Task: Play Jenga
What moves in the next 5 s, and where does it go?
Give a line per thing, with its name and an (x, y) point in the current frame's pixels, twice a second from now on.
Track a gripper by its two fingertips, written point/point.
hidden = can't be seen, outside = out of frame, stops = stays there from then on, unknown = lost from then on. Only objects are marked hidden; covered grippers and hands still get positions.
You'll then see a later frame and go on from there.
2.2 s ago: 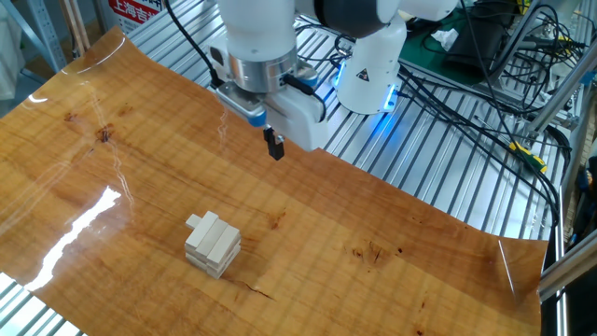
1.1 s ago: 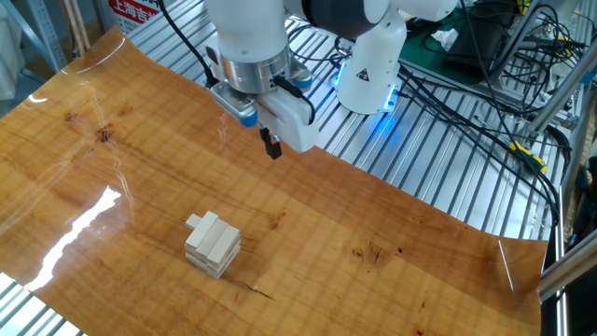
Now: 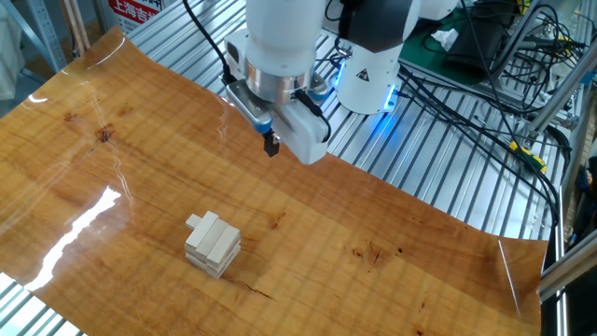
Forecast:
gripper: (270, 152)/(270, 152) (271, 153)/(271, 153) (273, 153)/(273, 153) (273, 153)/(273, 153) (273, 154)/(273, 154) (272, 155)/(272, 155) (271, 156)/(271, 156) (271, 158)/(271, 158) (274, 158)/(274, 158) (275, 159)/(275, 159) (270, 170)/(270, 170)

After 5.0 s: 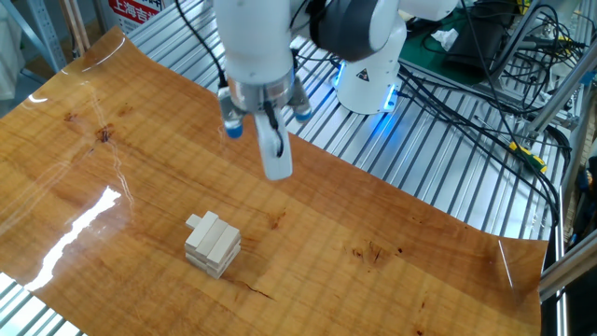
gripper: (269, 171)/(269, 171) (254, 190)/(254, 190) (234, 199)/(234, 199) (210, 212)/(210, 212) (196, 217)/(196, 217) (195, 218)/(195, 218) (196, 219)/(196, 219) (192, 219)/(192, 219) (183, 222)/(183, 222) (174, 235)/(174, 235) (174, 235)/(174, 235)

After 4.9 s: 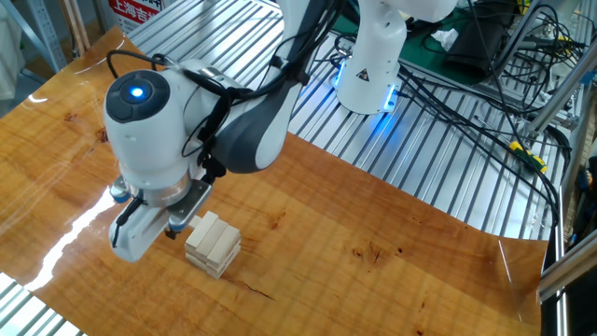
gripper: (173, 235)/(173, 235) (174, 234)/(174, 234) (177, 234)/(177, 234) (179, 235)/(179, 235) (180, 236)/(180, 236) (177, 228)/(177, 228) (169, 214)/(169, 214) (171, 213)/(171, 213) (178, 210)/(178, 210) (181, 208)/(181, 208) (191, 197)/(191, 197)

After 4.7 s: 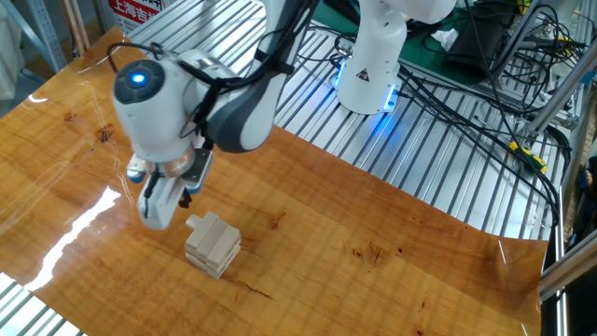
gripper: (189, 201)/(189, 201) (190, 197)/(190, 197) (189, 203)/(189, 203) (192, 209)/(192, 209) (189, 211)/(189, 211) (189, 211)/(189, 211) (189, 211)/(189, 211) (198, 195)/(179, 229) (209, 199)/(189, 233) stops

